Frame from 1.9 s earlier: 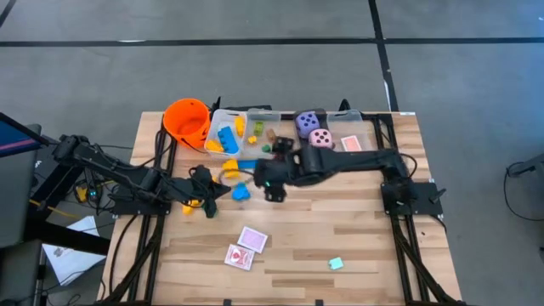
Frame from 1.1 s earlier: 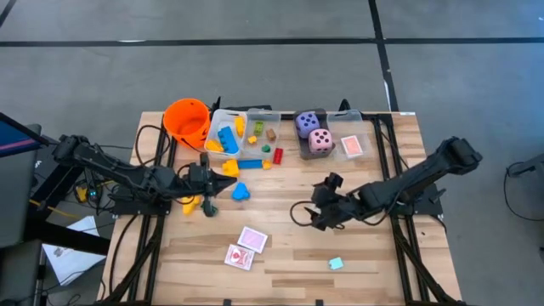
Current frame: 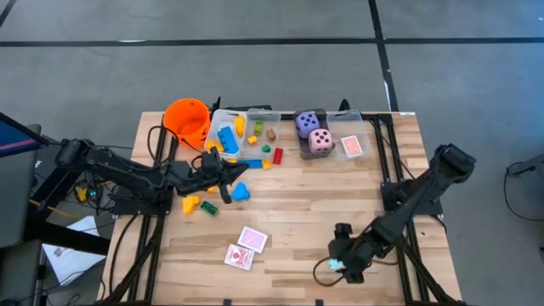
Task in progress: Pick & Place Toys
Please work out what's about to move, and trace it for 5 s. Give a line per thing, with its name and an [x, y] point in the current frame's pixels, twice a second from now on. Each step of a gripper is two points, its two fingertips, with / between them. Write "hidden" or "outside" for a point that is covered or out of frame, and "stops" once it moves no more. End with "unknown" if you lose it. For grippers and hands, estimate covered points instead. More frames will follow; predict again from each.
mint green block: [336, 263] hidden hidden hidden [294, 152] [260, 124] [255, 131] stops
robot's left gripper: [250, 165]/[250, 165] [249, 176]/[249, 176] [249, 176]/[249, 176] [249, 177]/[249, 177] [248, 192]/[248, 192] [242, 214]/[242, 214] [245, 198]/[245, 198] stops
robot's right gripper: [336, 271]/[332, 248] [338, 273]/[336, 251] [336, 260]/[336, 252] [310, 221]/[312, 213] [290, 160]/[295, 152] [258, 130]/[261, 124] [249, 132]/[254, 121] [265, 149]/[270, 133] [309, 147]/[310, 123] [312, 144]/[315, 120] [311, 128]/[319, 107]

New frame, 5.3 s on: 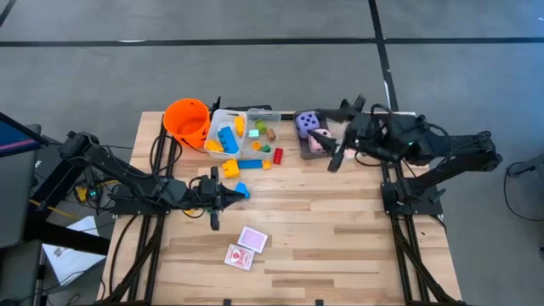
robot's right gripper: [307, 132]/[316, 113] [312, 193]/[318, 176] [314, 221]/[318, 206] [293, 228]/[292, 214] [268, 245]/[268, 231] [268, 250]/[268, 236] [270, 258]/[270, 243] [268, 269]/[267, 247] [267, 266]/[268, 245] [268, 262]/[271, 240] [265, 256]/[270, 235]

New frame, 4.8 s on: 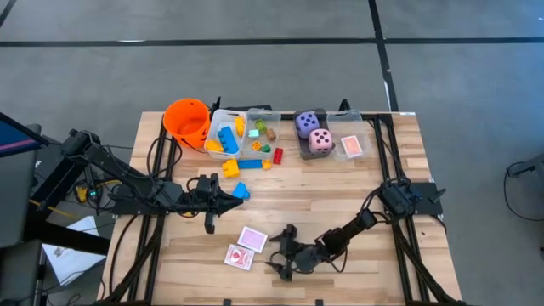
purple card box: [252, 240] [252, 240] [252, 240] [252, 240] [252, 239] [251, 237] [250, 236] [249, 235] [249, 234] [247, 235] [249, 222]
robot's right gripper: [265, 258]/[270, 237] [265, 254]/[271, 234] [264, 253]/[271, 233] [263, 251]/[271, 231] [259, 249]/[267, 229] [258, 246]/[266, 226] [257, 245]/[264, 225] [255, 242]/[262, 222] [255, 242]/[261, 224] [254, 245]/[258, 228] [252, 233]/[258, 216]

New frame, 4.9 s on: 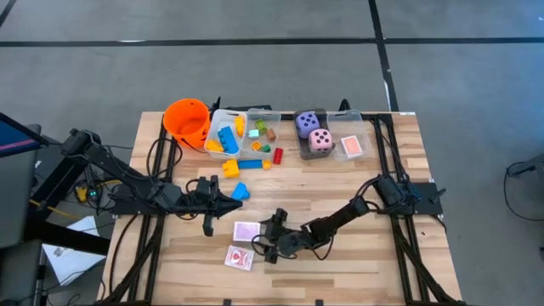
purple card box: [246, 232] [262, 182] [327, 140] [358, 126] [358, 126] [350, 127] [341, 129] stops
robot's left gripper: [243, 204]/[243, 204] [243, 204]/[243, 204] [240, 215]/[240, 215] [240, 215]/[240, 215] [240, 213]/[240, 213] [239, 217]/[239, 217] [239, 216]/[239, 216] [240, 219]/[240, 219] stops
robot's right gripper: [253, 239]/[258, 222] [265, 193]/[275, 177] [332, 152]/[349, 142] [359, 133]/[378, 132] [352, 129]/[369, 128] [351, 128]/[373, 127] [315, 171]/[331, 160] [283, 241]/[289, 219] [256, 266]/[263, 241] [254, 268]/[260, 243] [254, 272]/[257, 246]

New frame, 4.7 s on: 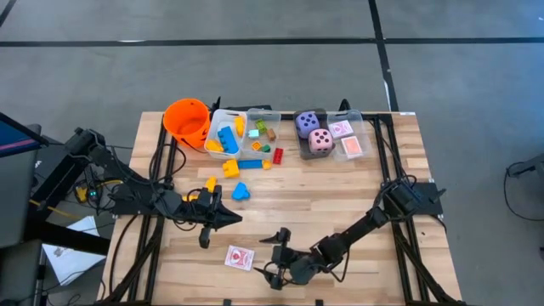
red card box: [240, 258] [240, 258] [240, 258] [239, 258] [239, 258] [238, 258] [251, 235] [294, 178] [334, 145] [352, 137] [354, 125]
robot's right gripper: [254, 267]/[259, 242] [256, 271]/[258, 246] [256, 270]/[259, 245] [249, 270]/[255, 245] [242, 273]/[248, 249] [242, 269]/[247, 248] [247, 251]/[254, 234] [288, 187]/[303, 175] [326, 155]/[344, 147] [345, 144]/[362, 140] [345, 132]/[362, 129]

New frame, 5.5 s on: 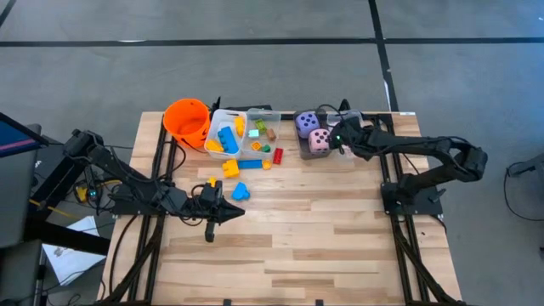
robot's left gripper: [245, 212]/[245, 212] [245, 212]/[245, 212] [245, 212]/[245, 212] [245, 212]/[245, 212] [248, 210]/[248, 211] [244, 213]/[249, 221] [230, 221]/[238, 231] [229, 220]/[237, 228] [226, 224]/[234, 228] [224, 199]/[232, 204] [224, 191]/[232, 195]
robot's right gripper: [337, 133]/[357, 129] [320, 152]/[339, 141] [290, 210]/[303, 194] [280, 218]/[291, 203] [277, 220]/[288, 204] [276, 209]/[288, 192] [273, 204]/[283, 187] stops

